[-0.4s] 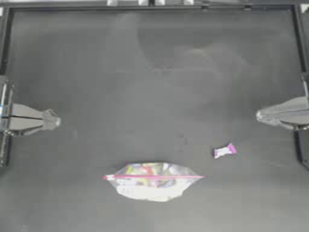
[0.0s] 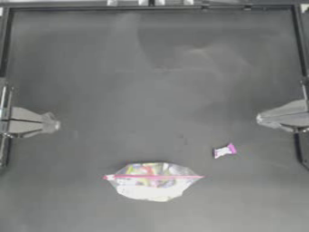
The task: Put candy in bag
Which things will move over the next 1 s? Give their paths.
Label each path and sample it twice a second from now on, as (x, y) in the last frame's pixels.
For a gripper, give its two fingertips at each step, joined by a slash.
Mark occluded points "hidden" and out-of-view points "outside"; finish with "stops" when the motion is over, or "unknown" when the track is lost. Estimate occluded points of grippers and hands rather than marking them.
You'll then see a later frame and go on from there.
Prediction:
left gripper: (59, 124)/(59, 127) (57, 119)/(56, 132) (59, 108)/(55, 147)
right gripper: (257, 117)/(258, 121) (258, 115)/(260, 126) (256, 98)/(262, 140)

